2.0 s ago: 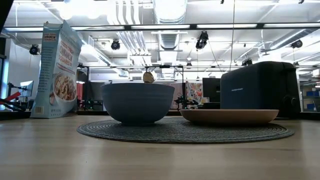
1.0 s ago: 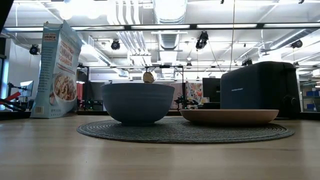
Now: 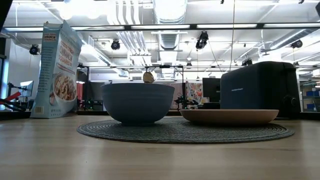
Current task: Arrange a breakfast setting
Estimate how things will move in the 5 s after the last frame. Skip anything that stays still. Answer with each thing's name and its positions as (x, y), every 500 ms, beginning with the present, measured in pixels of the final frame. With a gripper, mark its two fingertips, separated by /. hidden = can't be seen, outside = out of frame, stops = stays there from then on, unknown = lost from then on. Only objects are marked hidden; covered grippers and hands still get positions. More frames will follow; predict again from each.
robot's left gripper: outside outside outside outside outside outside (175, 1)/outside outside (173, 1)/outside (159, 9)/(155, 3) (146, 14)/(140, 10)

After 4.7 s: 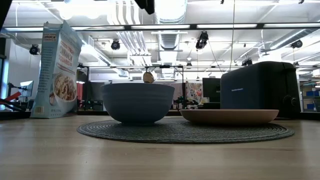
robot's left gripper: (151, 13)/(145, 8) (146, 14)/(139, 9) (146, 14)/(139, 9) (140, 16)/(131, 13) (139, 16)/(130, 13) (139, 16)/(130, 13) (140, 16)/(130, 13) (140, 16)/(131, 13) (141, 15)/(132, 12) stops

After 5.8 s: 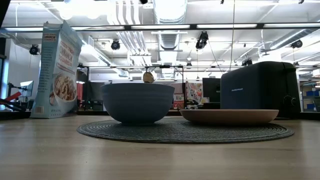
red apple: hidden hidden hidden (270, 31) (235, 77) (226, 88) (231, 95) stops
robot's left gripper: (144, 5)/(136, 1) outside (143, 2)/outside (147, 3)/outside outside outside outside outside outside outside outside
robot's right gripper: outside outside outside (252, 34)/(256, 46) (225, 91)/(232, 88) (213, 97)/(223, 95) (213, 94)/(223, 92) (209, 67)/(220, 70) (224, 26)/(228, 41) (231, 20)/(233, 37) (232, 13)/(232, 33)

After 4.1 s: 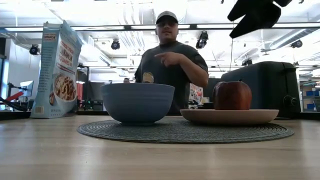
robot's right gripper: (228, 21)/(231, 38) (231, 20)/(233, 37) (233, 12)/(233, 33) (234, 13)/(234, 33) (237, 21)/(236, 37) (237, 22)/(235, 37) (236, 23)/(234, 37) (236, 25)/(235, 39) stops

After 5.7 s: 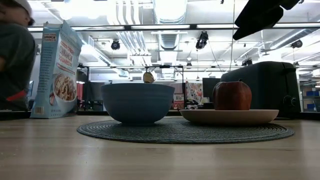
amber drinking glass: hidden hidden hidden (154, 51) (159, 66) (164, 79) (165, 80) (165, 89) stops
robot's left gripper: outside (32, 15)/(32, 15) (109, 19)/(109, 19) (154, 39)/(154, 39) (156, 51)/(156, 51) (159, 66)/(159, 66) (160, 66)/(160, 66) (159, 78)/(158, 78) (162, 56)/(159, 54) (155, 45)/(155, 44) (146, 58)/(147, 58)
robot's right gripper: (237, 26)/(235, 39) (237, 26)/(235, 39) (237, 25)/(235, 39) (236, 25)/(235, 39) (235, 22)/(234, 37) (234, 21)/(233, 37) (227, 8)/(227, 30) (235, 5)/(231, 31) (232, 0)/(229, 28) (224, 0)/(225, 29) (221, 34)/(226, 49)

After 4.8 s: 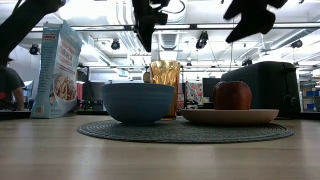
metal spoon with green handle: (146, 90) (146, 90) (146, 90) hidden hidden hidden hidden hidden (145, 66) (119, 45) (85, 50)
robot's left gripper: (149, 52)/(150, 52) (141, 68)/(141, 68) (144, 71)/(145, 72) (148, 72)/(149, 73) (149, 74)/(150, 75) (151, 74)/(150, 75) (156, 74)/(156, 76) (154, 80)/(154, 80) (155, 57)/(155, 57) (130, 31)/(130, 31) (103, 46)/(103, 46)
robot's right gripper: (225, 20)/(227, 41) (221, 40)/(225, 52) (232, 51)/(234, 58) stops

